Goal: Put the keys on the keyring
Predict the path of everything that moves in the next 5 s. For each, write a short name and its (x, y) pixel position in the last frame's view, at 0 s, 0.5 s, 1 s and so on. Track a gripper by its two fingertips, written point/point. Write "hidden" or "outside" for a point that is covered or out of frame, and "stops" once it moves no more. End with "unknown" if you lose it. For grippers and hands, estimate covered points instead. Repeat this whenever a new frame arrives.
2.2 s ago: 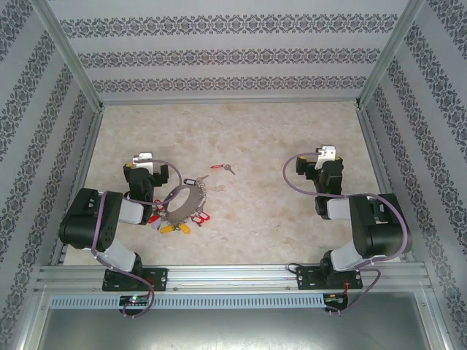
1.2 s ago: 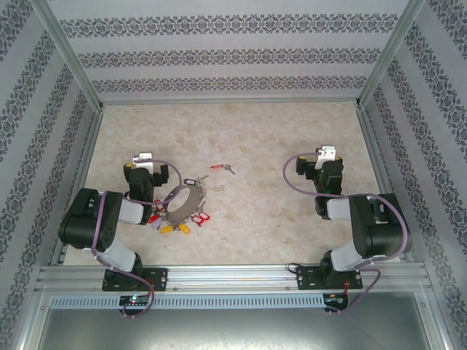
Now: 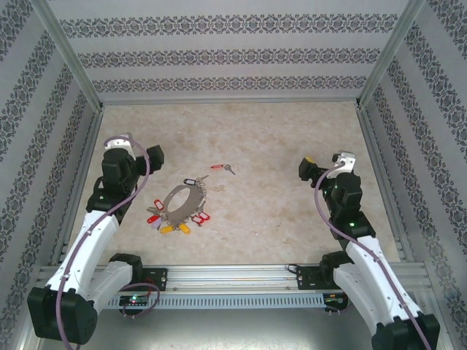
robot's left gripper: (130, 155)/(156, 148) (167, 204)/(188, 197) (184, 218)/(197, 214) (205, 215)/(214, 211) (196, 219)/(201, 219) (198, 221)/(201, 222) (199, 221)/(203, 223) (198, 222)/(202, 224) (197, 223)/(200, 224) (196, 222)/(199, 223) (195, 220)/(197, 221)
robot's right gripper: (307, 158)/(333, 163) (265, 198)/(288, 197) (255, 201)/(277, 199) (256, 201)/(275, 198) (258, 199)/(275, 196) (260, 198)/(276, 195) (260, 198)/(281, 194) (263, 197)/(285, 194) (264, 196)/(286, 193) stops

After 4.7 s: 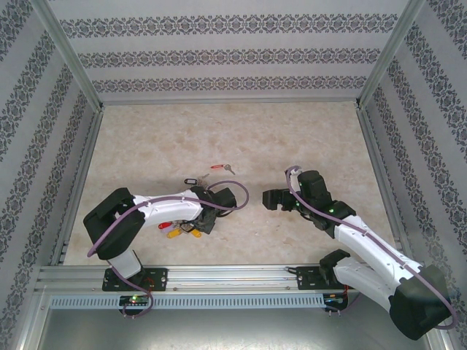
metal keyring plate with tagged keys: (190, 208) (190, 208) (202, 211) (215, 215) (230, 216) (234, 214) (235, 215) (232, 213) (231, 213) (231, 214) (235, 215)
robot's left gripper: (195, 221)/(198, 223) (196, 221)/(196, 221) (198, 219)/(198, 219) (210, 204)/(211, 204) (220, 209)/(220, 209) (224, 204)/(224, 204) (226, 202)/(226, 202) (226, 202)/(226, 202) (226, 201)/(226, 202) (225, 202)/(225, 202) (229, 200)/(229, 200)
robot's right gripper: (265, 195)/(287, 192) (267, 193)/(289, 192) (268, 193)/(290, 191) (263, 192)/(283, 187) (246, 202)/(255, 189) (237, 200)/(239, 193) (233, 208)/(234, 200) (229, 206)/(230, 202) (228, 206)/(228, 205) (228, 207)/(228, 207) (234, 206)/(234, 205)

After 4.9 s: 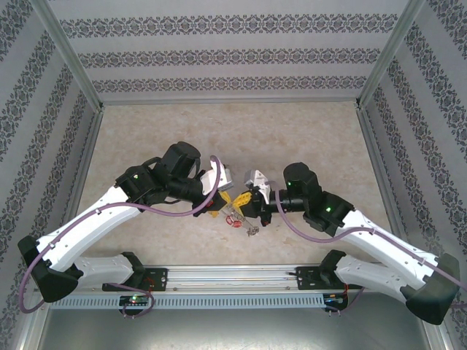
robot's left gripper: (229, 201)/(229, 201) (230, 194)/(231, 196) (221, 189)/(223, 195) (227, 196)/(228, 203) (229, 199)/(230, 211) (231, 202)/(232, 209) (233, 208)/(233, 209) (232, 207)/(232, 207) (234, 203)/(234, 203) (232, 203)/(233, 203) (233, 198)/(233, 198)
robot's right gripper: (233, 206)/(233, 206) (236, 206)/(236, 205) (236, 209)/(236, 208) (236, 206)/(236, 206) (235, 207)/(235, 206) (235, 208)/(235, 207) (236, 208)/(236, 208) (241, 212)/(245, 194) (245, 218)/(252, 201) (243, 214)/(249, 203) (246, 215)/(246, 214)

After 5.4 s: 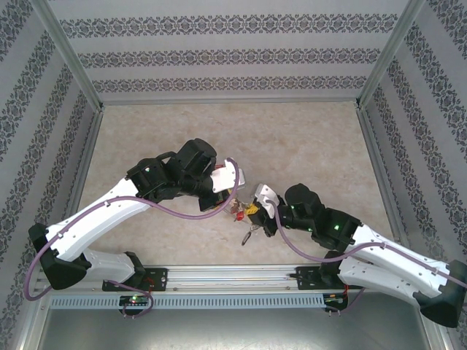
metal keyring plate with tagged keys: (239, 209) (240, 208) (241, 207) (242, 206) (244, 206) (245, 205) (246, 205) (245, 204) (244, 202) (242, 201) (240, 199)
robot's left gripper: (233, 195)/(233, 195) (232, 194)/(232, 194) (234, 193)/(234, 196) (229, 189)/(232, 199) (232, 193)/(234, 203) (240, 184)/(242, 194) (242, 186)/(243, 192) (238, 189)/(238, 192) (235, 192)/(236, 196) (230, 191)/(231, 196) (230, 183)/(231, 187)
robot's right gripper: (246, 211)/(246, 210) (245, 209)/(245, 208) (246, 208)/(246, 207) (248, 205)/(249, 204) (250, 203)/(250, 202) stops

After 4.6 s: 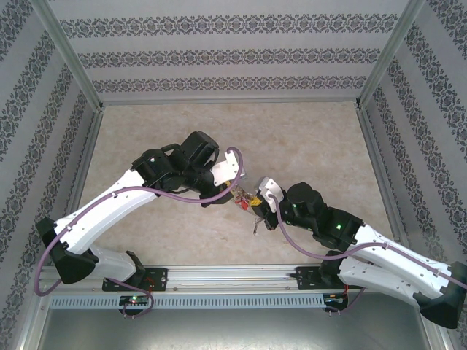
robot's left gripper: (231, 191)/(232, 195) (229, 182)/(231, 186) (229, 178)/(233, 185) (233, 180)/(235, 185) (235, 183)/(236, 186) (236, 185)/(236, 185) (236, 186)/(236, 186) (241, 189)/(241, 189) (239, 187)/(239, 187) (235, 187)/(235, 187) (235, 190)/(237, 193)

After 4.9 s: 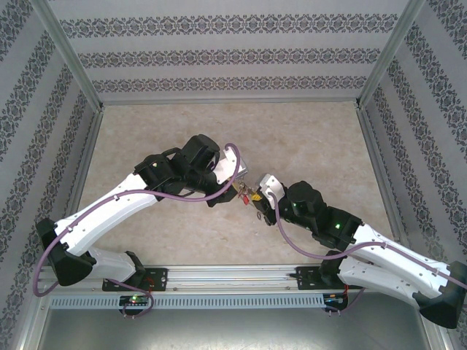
robot's left gripper: (235, 190)/(237, 193) (233, 186)/(236, 190) (240, 176)/(242, 179) (242, 176)/(243, 178) (241, 181)/(243, 184) (233, 186)/(234, 189) (230, 191)/(232, 197) (236, 183)/(236, 184) (235, 178)/(235, 178) (234, 179)/(234, 179) (235, 181)/(236, 185)
robot's right gripper: (252, 196)/(253, 195) (252, 195)/(252, 195) (253, 195)/(253, 194) (253, 194)/(253, 194) (252, 194)/(253, 194) (248, 197)/(249, 196) (245, 196)/(245, 196) (244, 196)/(245, 196) (244, 193)/(244, 192) stops

